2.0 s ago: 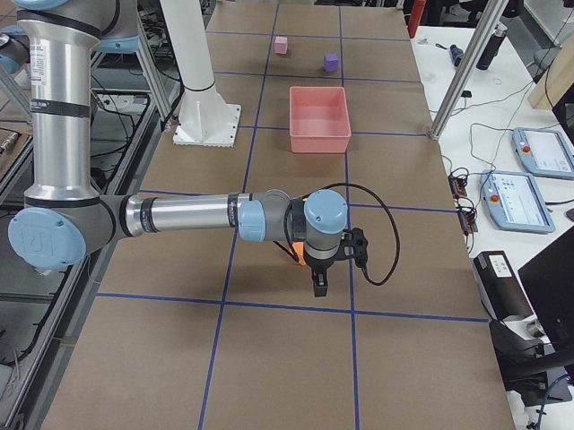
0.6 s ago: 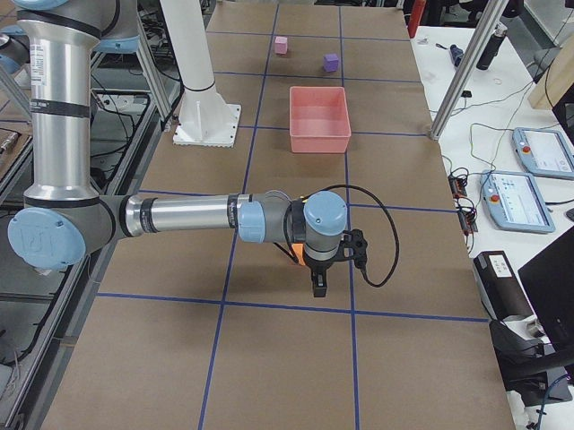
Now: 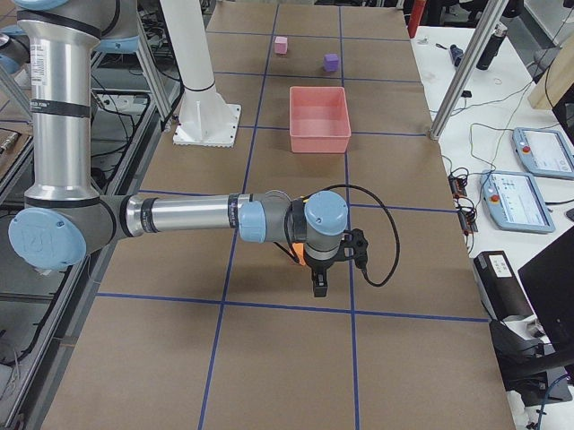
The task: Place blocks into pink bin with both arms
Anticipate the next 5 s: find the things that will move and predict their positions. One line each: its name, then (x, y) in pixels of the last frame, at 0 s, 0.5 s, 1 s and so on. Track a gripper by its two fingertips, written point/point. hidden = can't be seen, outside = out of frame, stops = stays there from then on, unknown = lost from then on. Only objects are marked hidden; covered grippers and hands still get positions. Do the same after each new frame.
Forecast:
pink block: (281, 45) (281, 45) (281, 45) (281, 45) (281, 45) (281, 45) (281, 45) (281, 45) (286, 44) (298, 42) (310, 40)
robot's left gripper: outside (319, 6)/(318, 12) (307, 21)/(306, 28) (295, 26)/(294, 32) (290, 31)/(287, 38) (286, 36)/(283, 42) (283, 39)/(279, 46) (281, 41)/(278, 48) (282, 42)/(279, 46) (290, 35)/(288, 39) (308, 37)/(309, 39)
robot's right gripper: (315, 259)/(318, 290) (315, 258)/(318, 290) (314, 259)/(317, 290) (314, 258)/(317, 289) (314, 257)/(317, 289) (314, 258)/(317, 289) (314, 259)/(316, 290) (314, 258)/(316, 290) (317, 255)/(320, 287) (330, 246)/(335, 277) (338, 223)/(339, 252)

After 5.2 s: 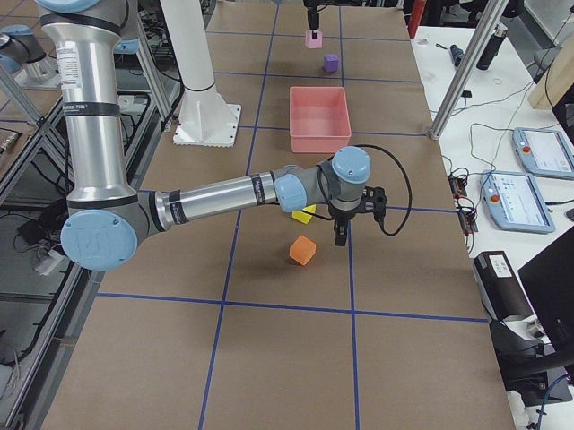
pink block: (314, 39) (315, 50) (316, 61) (316, 65) (316, 68) (315, 70) (314, 72) (312, 74) (311, 79) (309, 85) (306, 101)
yellow block: (303, 211) (303, 211) (303, 211) (300, 212) (296, 213) (294, 213) (293, 212) (292, 212) (295, 208) (300, 201) (311, 171)
robot's left gripper: (312, 38)/(314, 40) (314, 46)/(317, 47) (314, 59)/(318, 61) (314, 66)/(318, 68) (314, 67)/(318, 69) (313, 68)/(317, 70) (311, 70)/(316, 73) (310, 72)/(315, 74) (308, 74)/(312, 77) (307, 82)/(311, 85) (306, 81)/(312, 86)
robot's right gripper: (338, 213)/(338, 240) (331, 195)/(327, 218) (322, 194)/(316, 215) (314, 197)/(307, 217) (307, 201)/(300, 220) (306, 200)/(300, 219) (302, 200)/(296, 220) (297, 201)/(291, 220) (292, 205)/(288, 218) (300, 195)/(296, 209) (315, 171)/(311, 186)

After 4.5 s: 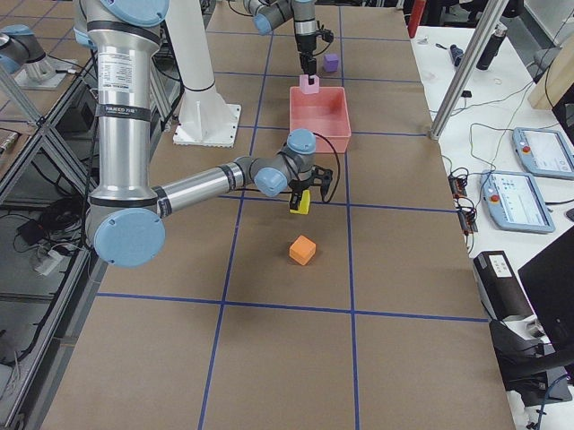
pink block: (309, 84) (307, 101) (304, 117) (302, 125) stops
yellow block: (300, 202) (311, 172) (322, 142) (328, 120) (327, 109) (324, 103) (321, 97) (321, 106) (321, 113) stops
robot's left gripper: (307, 81)/(311, 84) (306, 81)/(312, 86) (316, 73)/(323, 78) (336, 54)/(340, 62) (344, 33)/(346, 44) (341, 32)/(341, 43) (339, 37)/(341, 47) (333, 47)/(337, 58) (331, 53)/(334, 64) stops
robot's right gripper: (299, 196)/(295, 210) (314, 172)/(310, 187) (327, 131)/(323, 146) (327, 109)/(324, 123) (325, 100)/(323, 114) (322, 94)/(320, 106) (319, 91)/(317, 103) (319, 87)/(317, 103) (320, 81)/(317, 99) (321, 77)/(318, 95) (323, 74)/(320, 92)

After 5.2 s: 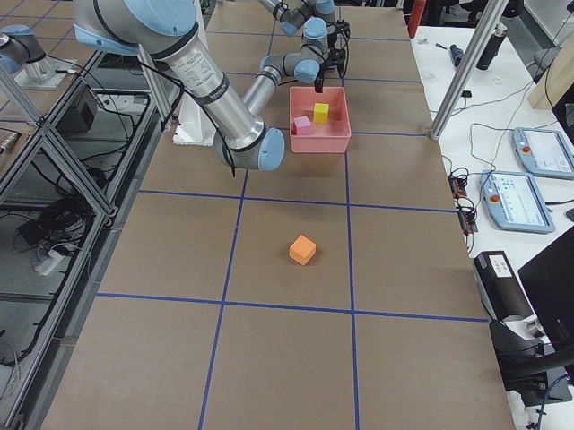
purple block: hidden hidden hidden hidden (337, 58) (328, 78) (326, 87) (324, 96) (322, 106) (324, 119) (327, 132)
robot's left gripper: (330, 55)/(333, 65) (331, 56)/(333, 63) (332, 49)/(335, 56) (335, 52)/(339, 58) (336, 55)/(341, 58) (327, 73)/(333, 77) (321, 89)/(327, 93) (319, 97)/(325, 102) (320, 102)/(326, 107) (318, 104)/(324, 109) (315, 102)/(324, 110)
robot's right gripper: (323, 74)/(321, 92) (325, 73)/(323, 91) (337, 65)/(334, 85) (363, 72)/(356, 93) (371, 122)/(370, 144) (360, 178)/(365, 202) (341, 205)/(351, 229) (327, 214)/(344, 235) (314, 216)/(331, 235) (306, 223)/(323, 242) (303, 231)/(320, 251)

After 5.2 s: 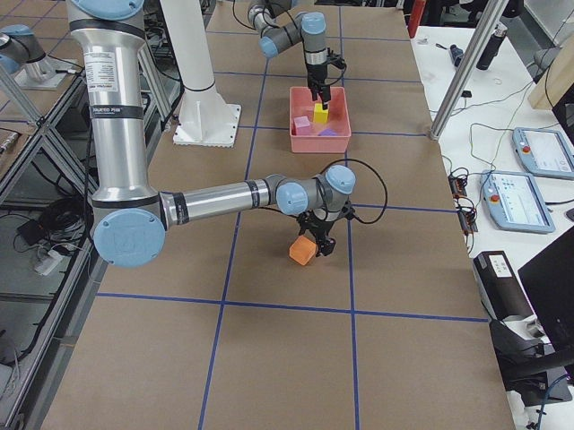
robot's left gripper: (315, 102)/(324, 110) (315, 101)/(325, 109) (317, 100)/(327, 108) (318, 99)/(328, 107) (322, 92)/(332, 99) (325, 88)/(335, 95) stops
robot's right gripper: (302, 234)/(318, 254) (298, 238)/(312, 258) (295, 237)/(309, 257) (294, 237)/(304, 252) (299, 229)/(306, 239) (311, 229)/(311, 229) (308, 227)/(314, 235) (300, 225)/(317, 245) (293, 229)/(310, 248) (290, 235)/(307, 254) (292, 240)/(304, 255)

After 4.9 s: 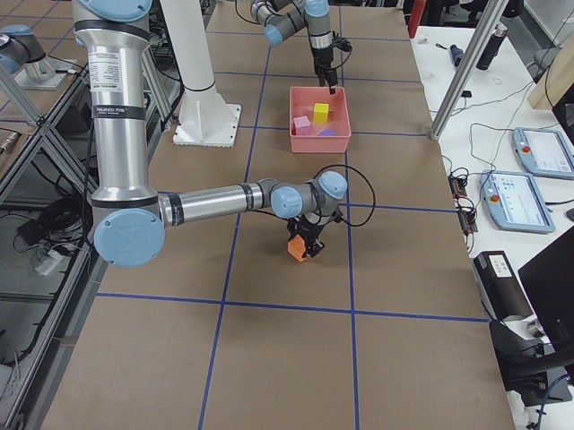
orange block: (300, 247) (315, 208) (329, 169) (339, 132) (328, 111) (327, 116) (326, 120) (325, 124) hidden hidden (325, 124)
robot's left gripper: (322, 88)/(332, 95) (324, 76)/(330, 83) (336, 45)/(336, 56) (344, 15)/(340, 27) (342, 1)/(339, 10) outside/(337, 0) outside/(336, 2) outside/(334, 4) outside/(333, 1) outside outside
robot's right gripper: (290, 239)/(306, 257) (302, 218)/(310, 230) (327, 164)/(331, 177) (333, 121)/(335, 133) (322, 106)/(323, 116) (319, 92)/(320, 108) (328, 104)/(329, 121) (334, 150)/(341, 168) (331, 214)/(340, 238) (327, 250)/(334, 279) (319, 264)/(324, 295)

